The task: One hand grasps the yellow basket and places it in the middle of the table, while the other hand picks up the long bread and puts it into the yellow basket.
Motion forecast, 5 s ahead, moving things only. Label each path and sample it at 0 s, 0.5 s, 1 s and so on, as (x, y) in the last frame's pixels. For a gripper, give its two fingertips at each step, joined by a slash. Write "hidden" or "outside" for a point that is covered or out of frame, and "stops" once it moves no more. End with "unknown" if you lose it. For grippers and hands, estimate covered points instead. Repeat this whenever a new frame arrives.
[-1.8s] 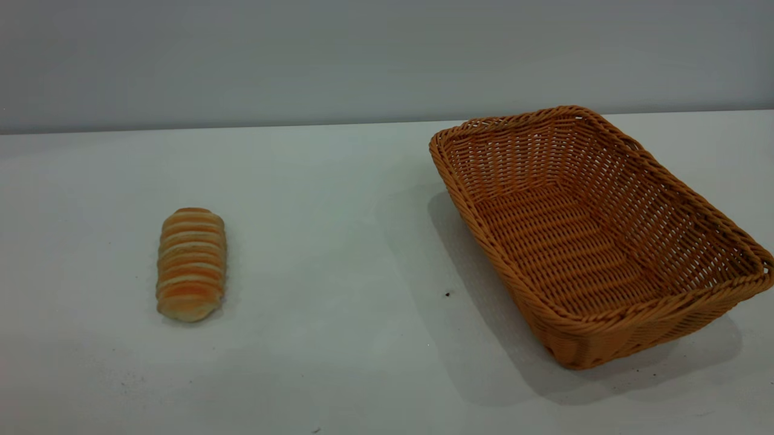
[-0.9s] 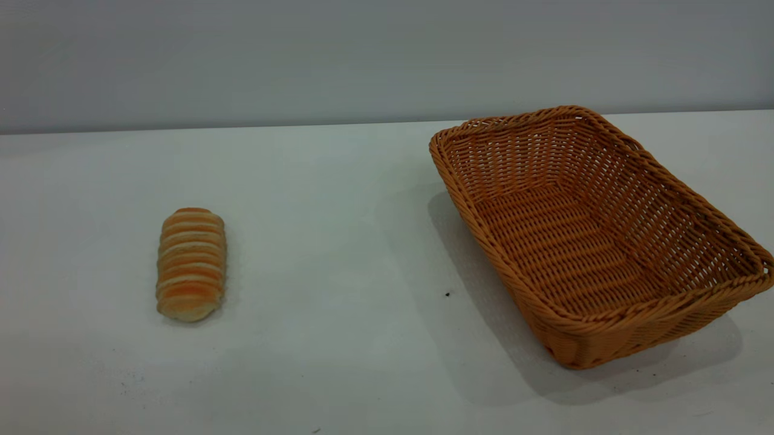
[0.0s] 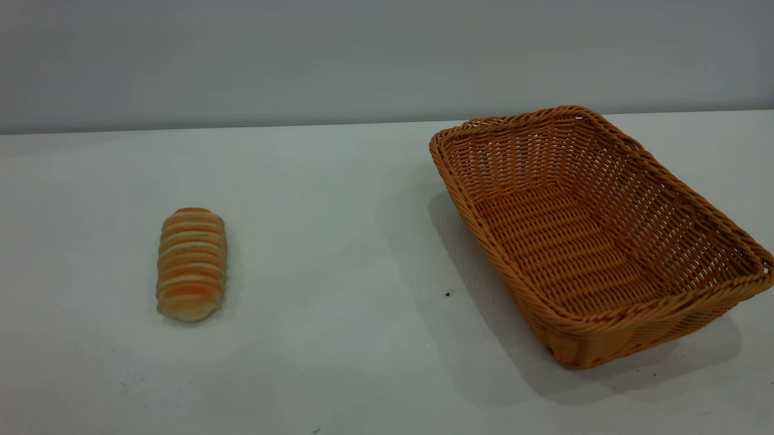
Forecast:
woven wicker basket: (593, 236) (593, 236) (593, 236) (593, 236) (593, 236) (562, 243) (493, 259) (396, 220) (391, 228) (386, 237) (382, 243)
robot's left gripper: outside outside outside outside outside outside outside outside outside outside (7, 176)/(74, 157)
robot's right gripper: outside outside outside (720, 222)/outside (673, 265)/(732, 306) (653, 317)/(696, 349) (634, 286)/(639, 289) (541, 229)/(545, 231) (518, 224)/(544, 232) (490, 157)/(537, 160) (500, 62)/(547, 62)

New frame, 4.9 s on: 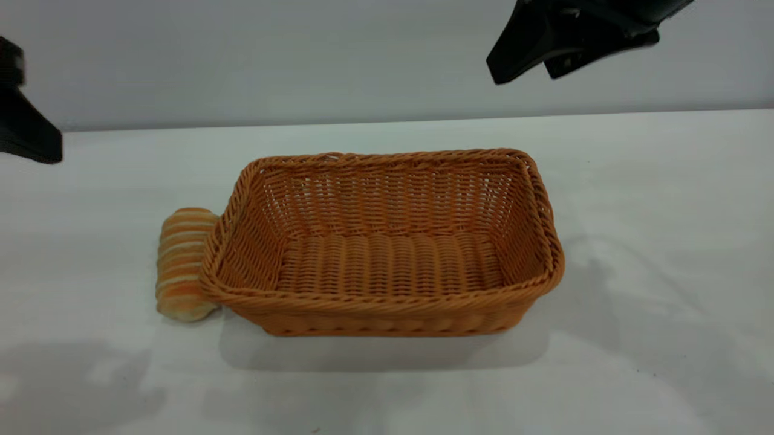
long ridged bread: (191, 263) (191, 263) (191, 263) (190, 263) (188, 262) (191, 201) (253, 147) (352, 208) (348, 256) stops
robot's left gripper: outside/(60, 148) (67, 195)/(126, 180) (125, 241)/(177, 228) (142, 274)/(191, 263) (167, 270)/(170, 269) (157, 188)/(160, 187) (253, 147)/(256, 147) (333, 212)/(341, 213) (310, 128)/(360, 143) outside outside
robot's right gripper: (501, 70)/(548, 68) (532, 23)/(575, 23) outside outside outside outside outside outside outside outside outside

